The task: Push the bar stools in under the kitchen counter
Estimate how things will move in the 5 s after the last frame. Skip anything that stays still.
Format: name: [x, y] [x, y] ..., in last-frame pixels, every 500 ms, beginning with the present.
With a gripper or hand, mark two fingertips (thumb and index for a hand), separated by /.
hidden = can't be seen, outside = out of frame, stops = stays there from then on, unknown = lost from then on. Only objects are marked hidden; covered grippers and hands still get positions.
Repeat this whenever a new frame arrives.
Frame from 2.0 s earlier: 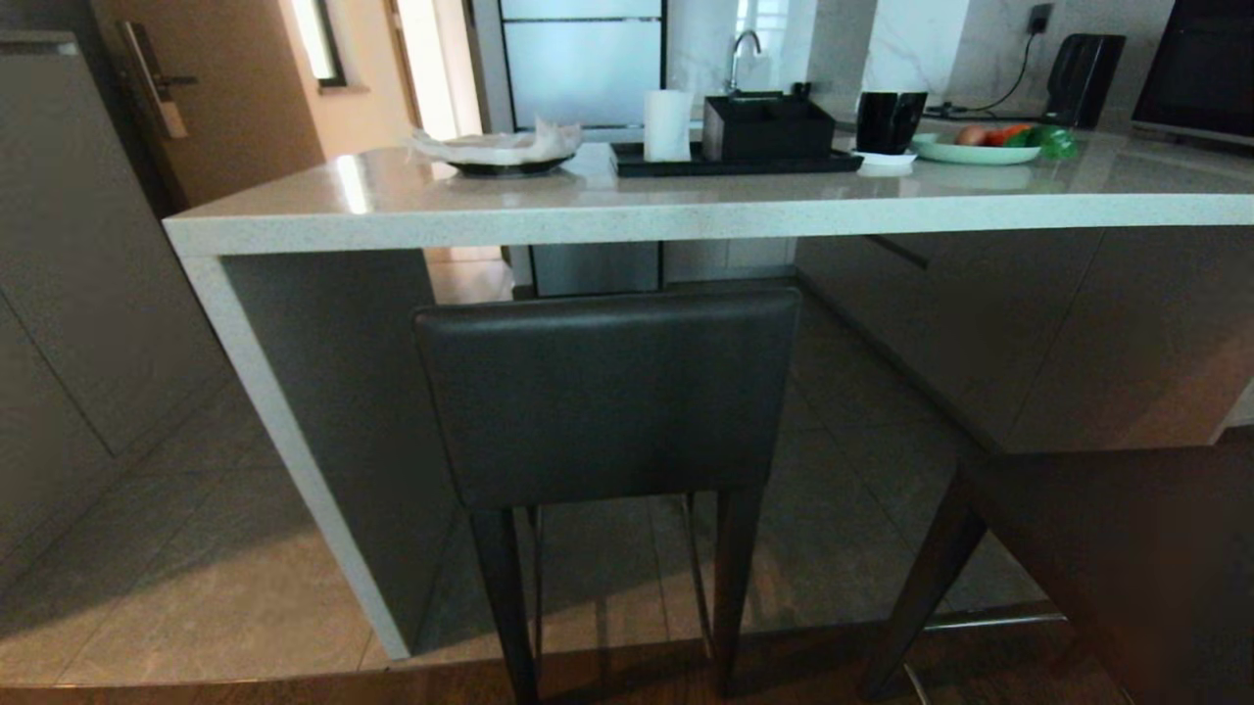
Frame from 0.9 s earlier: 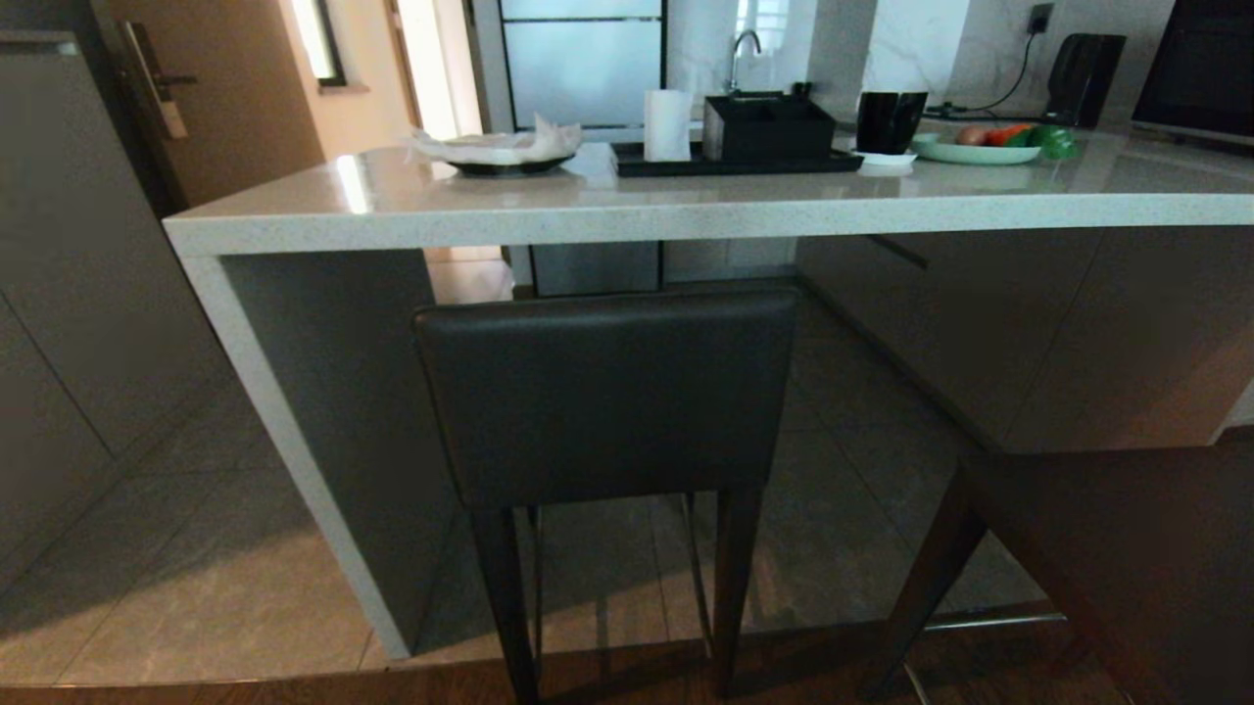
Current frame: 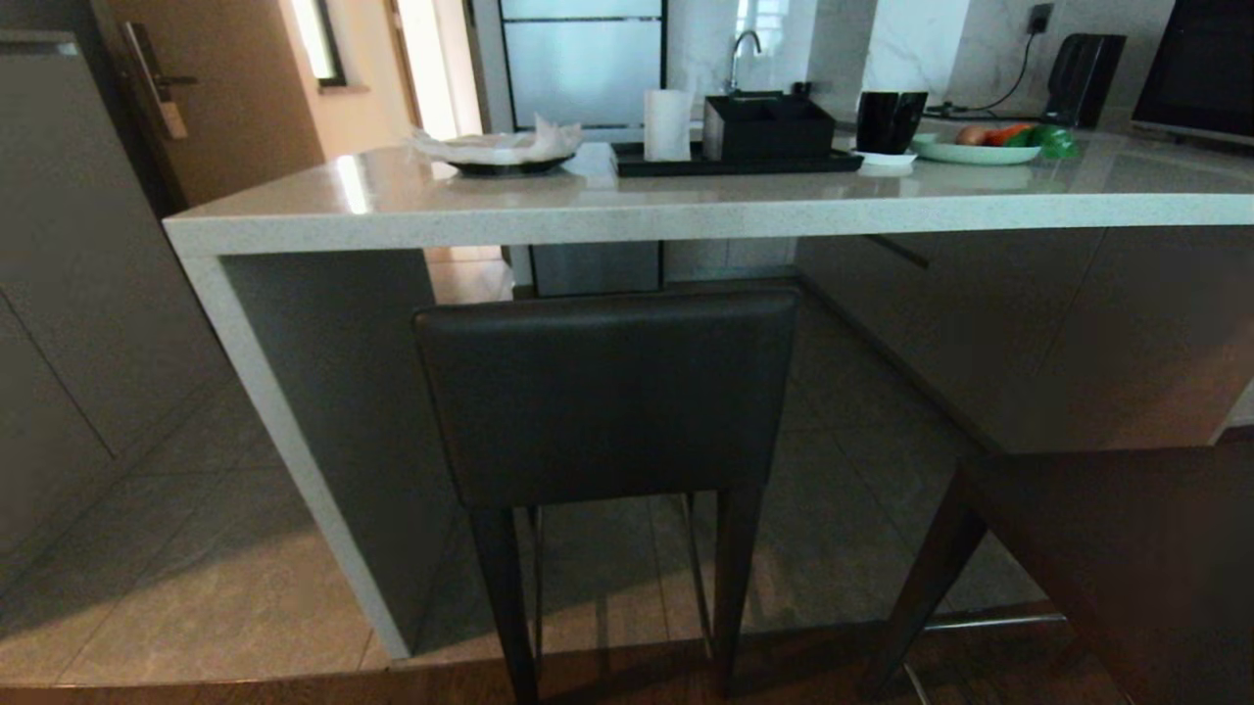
dark leather bar stool: [1129, 576] [1129, 576] [1129, 576] [1129, 576] [1129, 576] [1121, 564] [1105, 540] [1095, 527] [1081, 529] [1046, 535] [998, 541]

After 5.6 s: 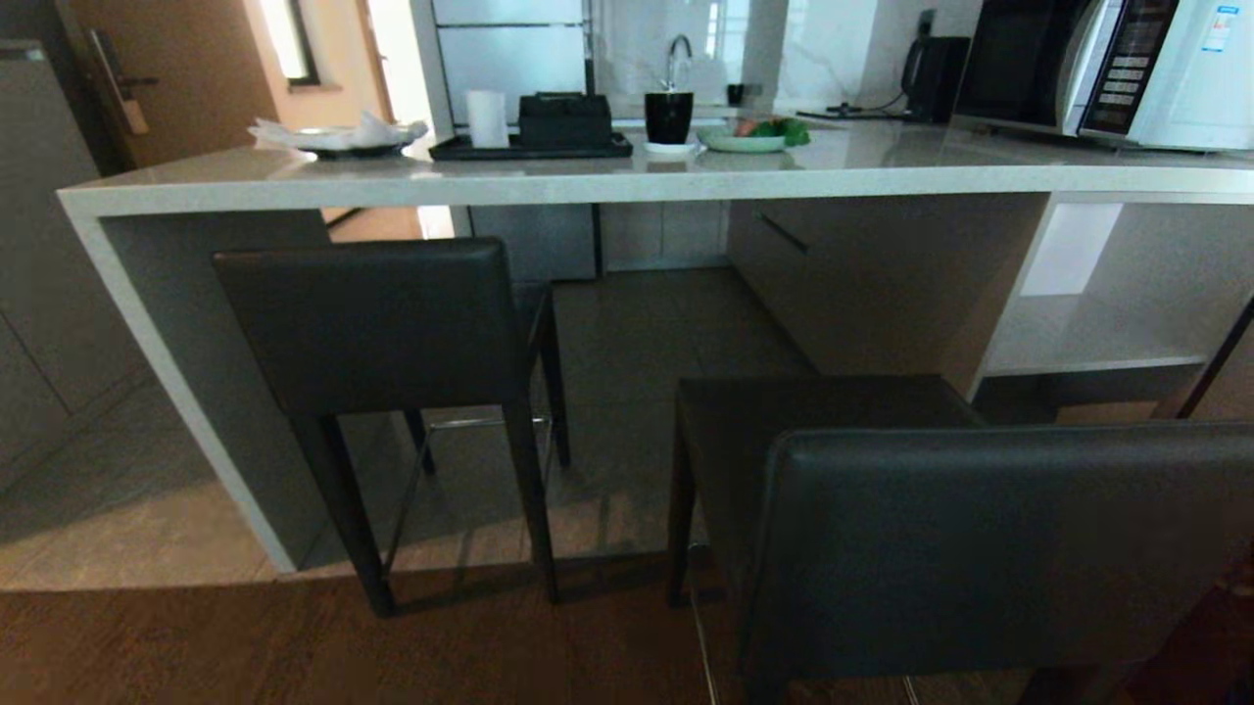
dark leather bar stool: [940, 548] [865, 548] [766, 548] [722, 548] [707, 548] stops

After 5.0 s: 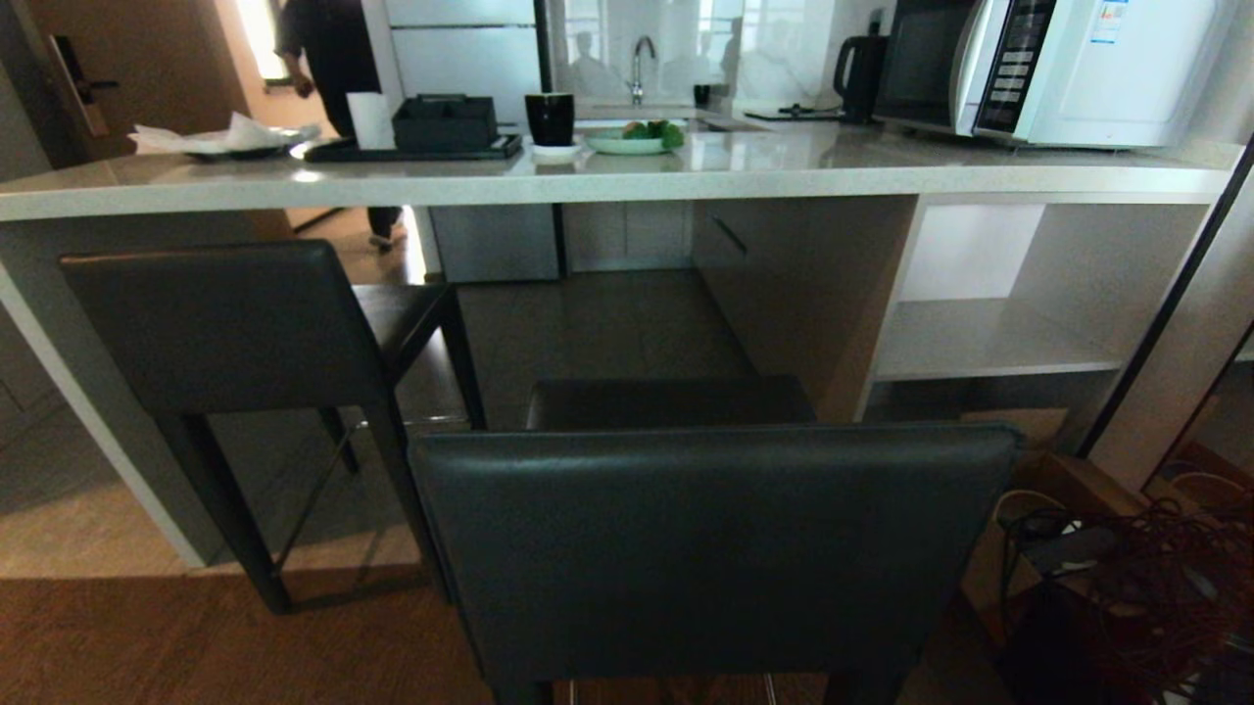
dark leather bar stool: [707, 548] [707, 548] [707, 548] [707, 548] [707, 548] [708, 548] [709, 548] [705, 548] [692, 537] [684, 515] [690, 500]
hand on the left: [310, 90]/[302, 98] [232, 102]/[221, 110] [154, 115]/[140, 122] outside outside outside outside outside outside outside outside
hand on the right: outside outside [237, 76]/[239, 88] [158, 74]/[158, 89] [61, 70]/[59, 90] outside outside outside outside outside outside
robot's left gripper: outside outside [61, 667]/[65, 668] [240, 527]/[244, 528] [370, 463]/[373, 464] [435, 479]/[438, 479] [452, 491]/[455, 492] [457, 480]/[460, 481] [481, 490]/[483, 491] [521, 474]/[524, 475] [535, 455]/[538, 456]
robot's right gripper: outside outside outside [1205, 563]/[1207, 563] [1047, 495]/[1049, 495] [975, 483]/[976, 483] [954, 495]/[956, 494] [957, 477]/[959, 477] [912, 456]/[914, 456] [868, 402]/[870, 402] [854, 420]/[856, 420]

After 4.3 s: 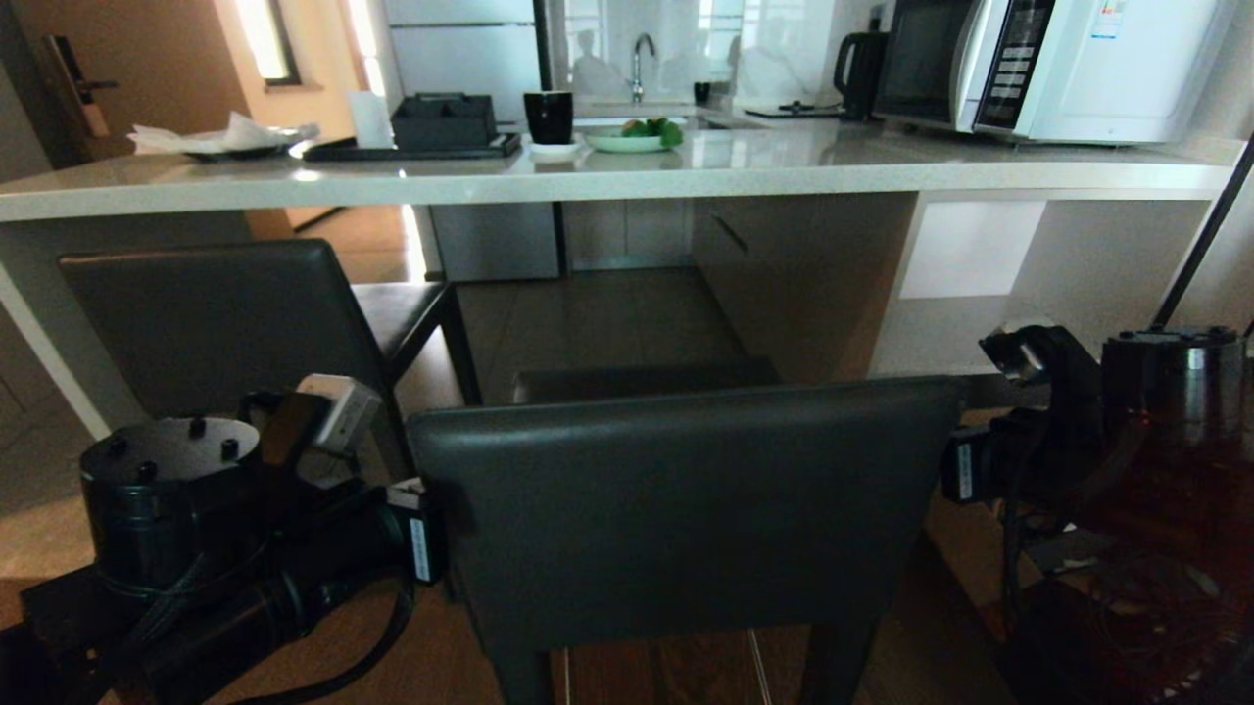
dark leather bar stool: [682, 525] [687, 505] [689, 495] [678, 486] [669, 476] [661, 465] [648, 455] stops
robot's left gripper: [502, 485]/[505, 486] [534, 468]/[537, 469] [522, 436]/[525, 436] [502, 403]/[504, 403] [479, 382]/[482, 382] [478, 402]/[481, 402] [480, 403]/[482, 404] [480, 387]/[483, 387] [471, 382]/[473, 382] [469, 409]/[472, 409] [471, 404]/[473, 404]
robot's right gripper: [887, 426]/[888, 425] [857, 403]/[859, 403] [851, 424]/[853, 424] [849, 424]/[851, 423] [847, 407]/[848, 406] [836, 367]/[838, 367] [815, 345]/[817, 344] [823, 353]/[824, 353] [825, 355]/[826, 355] [882, 349]/[883, 349] [839, 348]/[841, 348]

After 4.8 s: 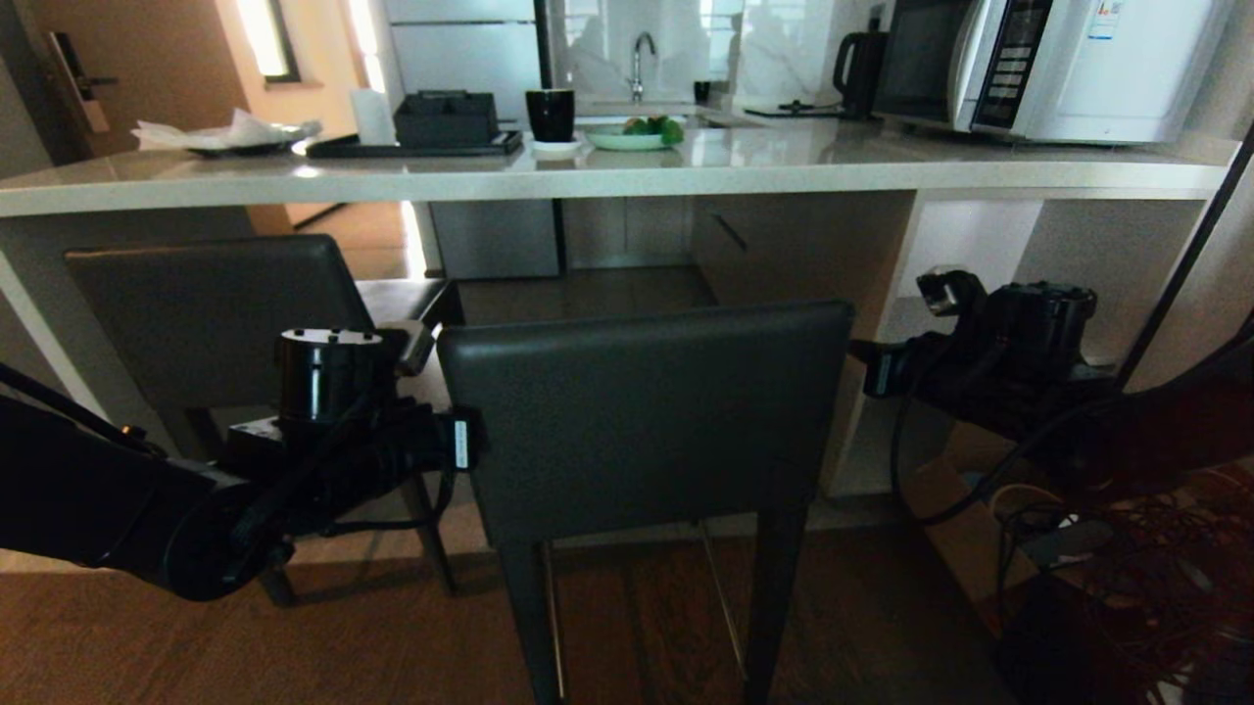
robot's left gripper: [470, 406]/[472, 406] [474, 398]/[476, 398] [480, 394]/[482, 394] [495, 369]/[498, 369] [498, 389]/[500, 389] stops
robot's right gripper: [856, 338]/[857, 338] [829, 358]/[831, 357] [798, 363]/[800, 363] [789, 381]/[791, 381] [789, 378]/[790, 378] [794, 372]/[796, 371] [794, 374]/[796, 374] stops

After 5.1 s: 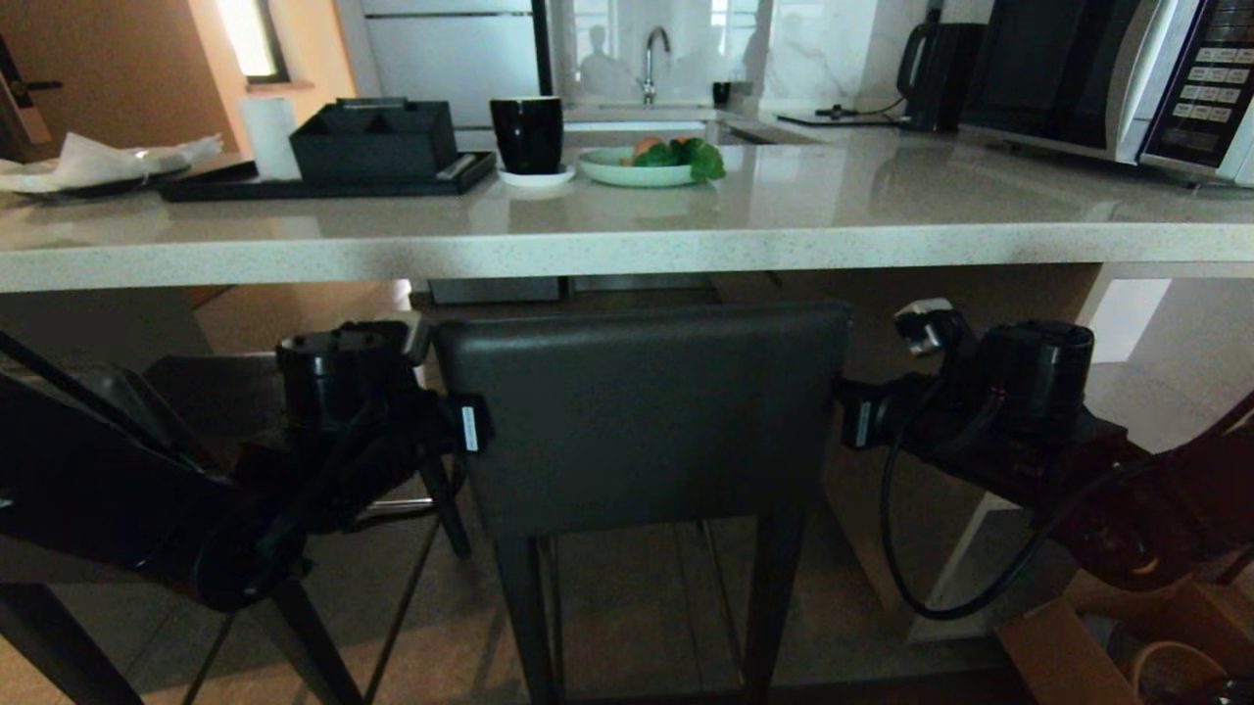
robot's left gripper: [491, 388]/[493, 389] [455, 390]/[458, 390] [364, 418]/[367, 418] [112, 436]/[117, 435] outside outside outside outside stops
robot's right gripper: [816, 381]/[818, 380] [871, 374]/[872, 374] [958, 406]/[960, 405] [1178, 456]/[1180, 456] outside outside outside outside stops

